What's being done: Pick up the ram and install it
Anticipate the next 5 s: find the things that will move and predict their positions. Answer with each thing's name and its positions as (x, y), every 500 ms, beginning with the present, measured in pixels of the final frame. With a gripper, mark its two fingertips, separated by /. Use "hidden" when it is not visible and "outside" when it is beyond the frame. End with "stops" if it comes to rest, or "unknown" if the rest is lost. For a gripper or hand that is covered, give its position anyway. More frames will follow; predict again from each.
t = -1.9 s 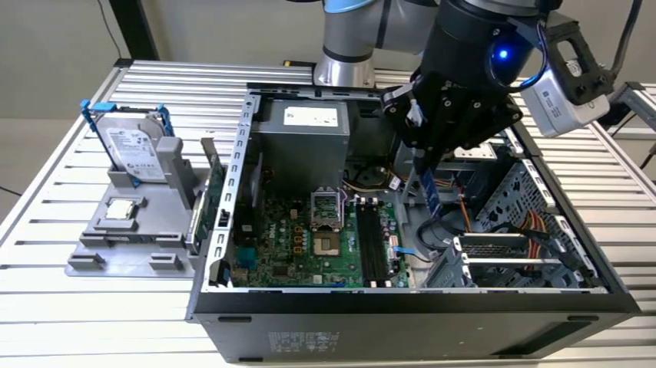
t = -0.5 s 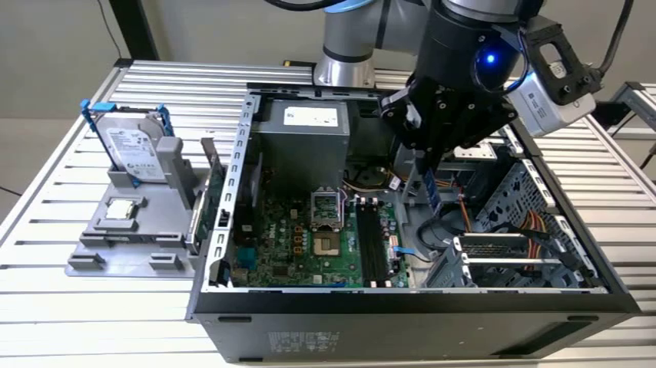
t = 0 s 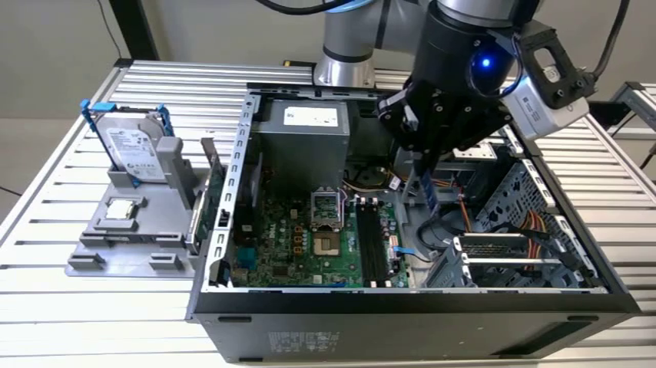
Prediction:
RAM stick: (422, 171) (421, 173) (420, 174) (420, 174) (419, 175) (418, 177) (418, 177) (418, 178) (419, 179) stops

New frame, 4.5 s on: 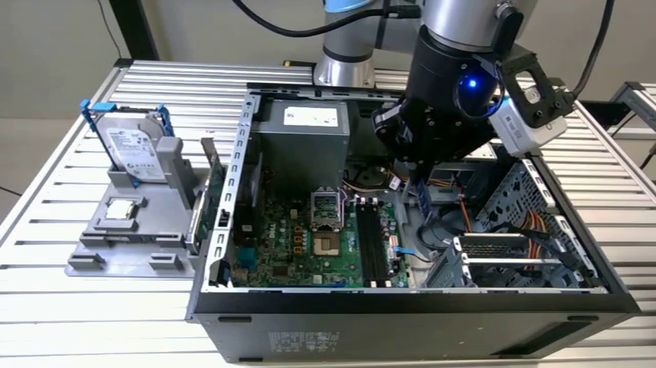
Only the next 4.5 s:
RAM stick: (419, 181) (418, 183) (417, 186) (415, 189) (415, 191) (414, 193) (412, 195) stops
gripper: (417, 179)/(417, 179) (416, 181)/(416, 181) (415, 183)/(415, 183) (414, 185)/(414, 185) (413, 187)/(413, 187) (413, 189)/(413, 189) stops

